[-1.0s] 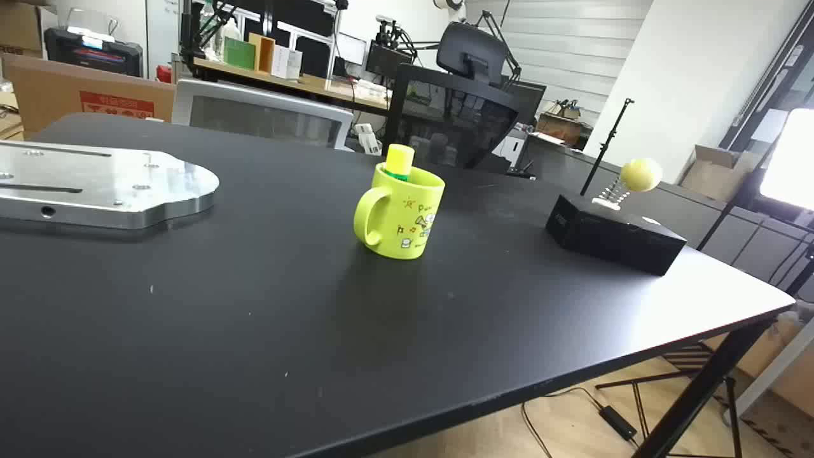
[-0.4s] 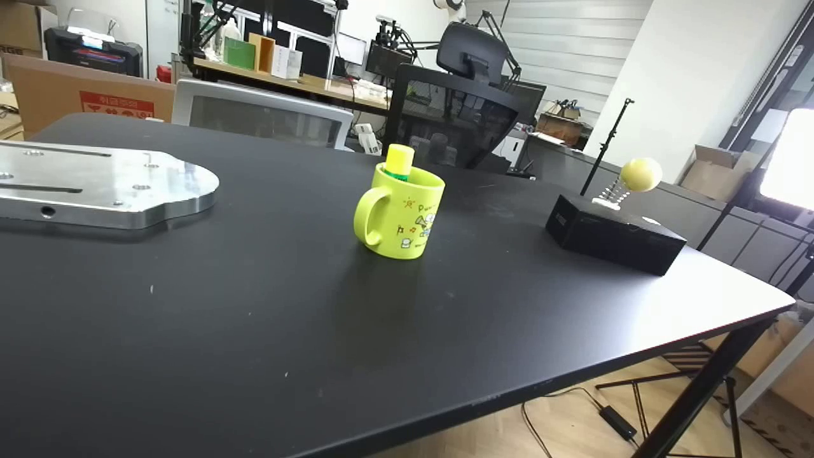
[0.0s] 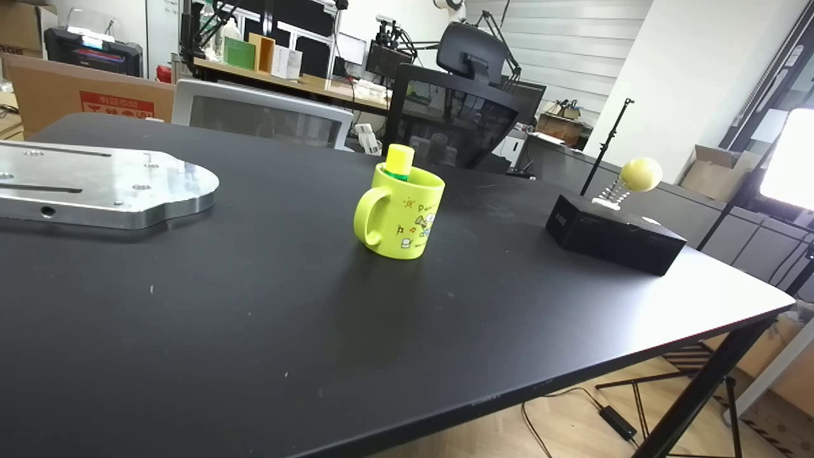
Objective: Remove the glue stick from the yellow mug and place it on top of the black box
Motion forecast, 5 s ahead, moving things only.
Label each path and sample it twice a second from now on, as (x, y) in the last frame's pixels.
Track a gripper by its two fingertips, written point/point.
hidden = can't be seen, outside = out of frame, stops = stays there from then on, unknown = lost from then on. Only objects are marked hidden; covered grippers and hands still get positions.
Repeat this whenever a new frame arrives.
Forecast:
green and yellow glue stick: (393, 195) (393, 195) (393, 195) (393, 195) (393, 195) (393, 195) (393, 195) (393, 195) (390, 194) (416, 140) (463, 75)
black robot gripper: outside outside outside outside (482, 19)/(496, 43) (425, 71)/(443, 85) (413, 113)/(429, 122) (401, 143)/(415, 144) (389, 158)/(402, 153) (416, 103)/(430, 101) (441, 56)/(454, 53)

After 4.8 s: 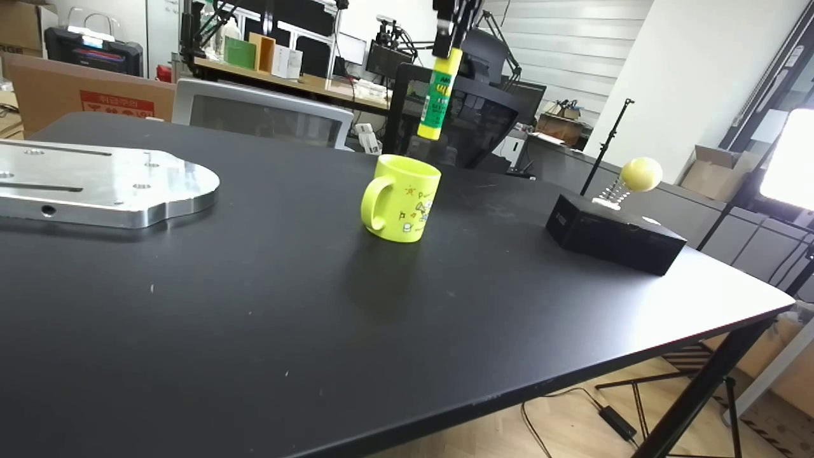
green and yellow glue stick: (439, 94) (499, 46) (551, 27) (596, 36) (621, 60) (628, 97) (635, 134) (653, 165) (668, 184) (668, 189) (663, 193)
black robot gripper: (441, 56)/(454, 53) outside outside (622, 6)/(636, 6) (627, 27)/(642, 27) (637, 66)/(653, 66) (646, 104)/(664, 104) (661, 136)/(680, 136) (673, 154)/(692, 154) (673, 160)/(692, 160) (666, 162)/(688, 164)

